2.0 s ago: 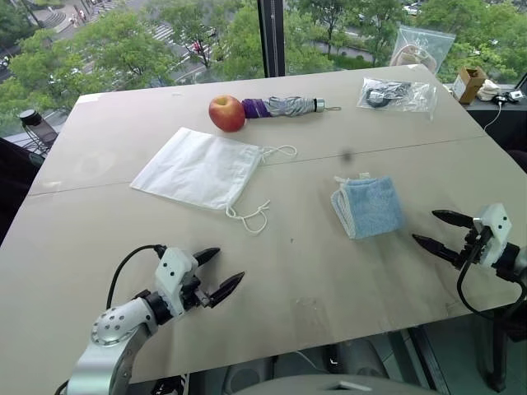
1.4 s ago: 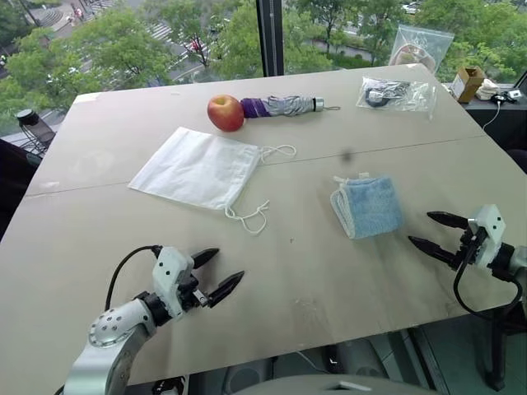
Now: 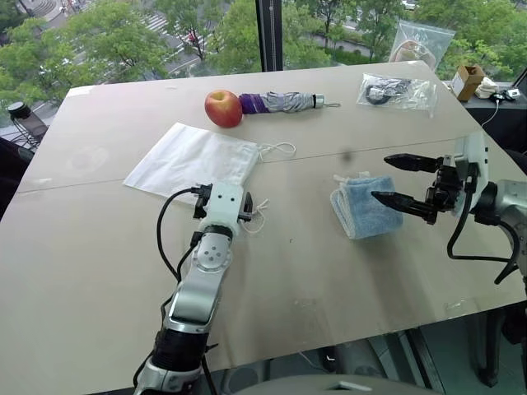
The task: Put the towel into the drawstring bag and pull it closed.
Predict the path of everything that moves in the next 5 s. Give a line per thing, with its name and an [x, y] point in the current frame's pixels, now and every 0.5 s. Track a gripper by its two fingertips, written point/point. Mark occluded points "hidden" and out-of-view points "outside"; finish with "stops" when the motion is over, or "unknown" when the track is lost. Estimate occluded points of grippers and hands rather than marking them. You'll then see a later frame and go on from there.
white drawstring bag: [197, 165] [194, 163] [190, 159] [199, 157] [196, 161] [206, 163] [222, 160] [242, 154] [231, 103] [239, 173] [235, 197]
folded blue towel: [367, 207] [367, 207] [367, 207] [365, 207] [352, 206] [333, 187] [309, 163] [294, 184] [298, 146] [275, 151] [272, 181]
left gripper: [212, 192]/[249, 192] [200, 189]/[232, 192] [211, 186]/[216, 187] [214, 179]/[218, 179] [216, 178]/[220, 178] [223, 170]/[227, 171] [244, 167]/[248, 169] [276, 174]/[279, 177] [294, 184]/[297, 186] [287, 179]/[291, 181] [283, 183]/[287, 185]
right gripper: [384, 159]/[371, 193] [385, 159]/[371, 193] [387, 166]/[371, 196] [387, 195]/[367, 205] [351, 212]/[348, 209] [335, 197]/[333, 194] [310, 174]/[308, 170] [295, 193]/[292, 190] [296, 151]/[294, 149] [278, 153]/[275, 151] [288, 174]/[286, 171]

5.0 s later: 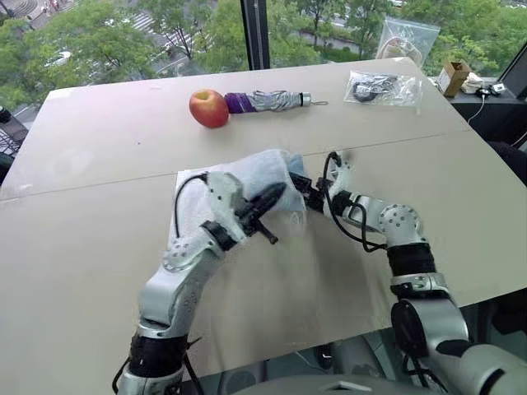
white drawstring bag: [235, 197] [235, 202] [208, 216] [203, 223] [208, 220] [208, 216] [208, 203] [235, 196] [265, 190] [234, 179] [233, 174]
folded blue towel: [272, 181] [269, 195] [244, 209] [241, 214] [239, 216] [234, 212] [233, 202] [259, 197] [297, 196] [264, 190] [261, 184]
left gripper: [283, 183]/[287, 185] [255, 174]/[258, 176] [238, 175]/[241, 177] [180, 173]/[183, 174] [217, 191]/[221, 193] [221, 188]/[224, 191] [253, 165]/[256, 169] [279, 157]/[282, 160] [256, 179]/[259, 183] [258, 223]/[260, 226] [255, 234]/[266, 243]
right gripper: [288, 174]/[286, 171] [287, 185]/[284, 183] [258, 198]/[256, 196] [250, 203]/[248, 201] [249, 215]/[246, 213] [244, 208]/[241, 206] [243, 195]/[240, 193] [263, 202]/[260, 200] [300, 202]/[297, 199] [268, 185]/[266, 183] [271, 178]/[268, 179]

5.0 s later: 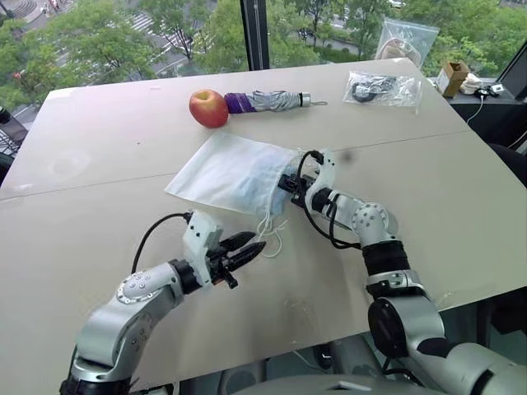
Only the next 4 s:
white drawstring bag: [233, 174] [231, 174] [233, 172] [238, 160] [235, 162] [234, 157] [232, 147] [243, 118] [258, 152]
folded blue towel: [261, 184] [259, 184] [256, 183] [242, 177] [234, 180] [233, 171] [233, 153] [224, 91] [257, 167]
left gripper: [255, 234]/[266, 243] [256, 228]/[271, 238] [247, 218]/[251, 219] [196, 186]/[200, 188] [184, 186]/[189, 188] [171, 173]/[176, 174] [153, 150]/[158, 151] [100, 65]/[105, 67] [162, 53]/[167, 56]
right gripper: [271, 178]/[268, 179] [269, 178]/[266, 178] [268, 180]/[265, 181] [268, 191]/[262, 197] [285, 185]/[273, 200] [305, 158]/[296, 168] [333, 115]/[329, 117] [406, 17]/[401, 19] [396, 0]/[390, 1]

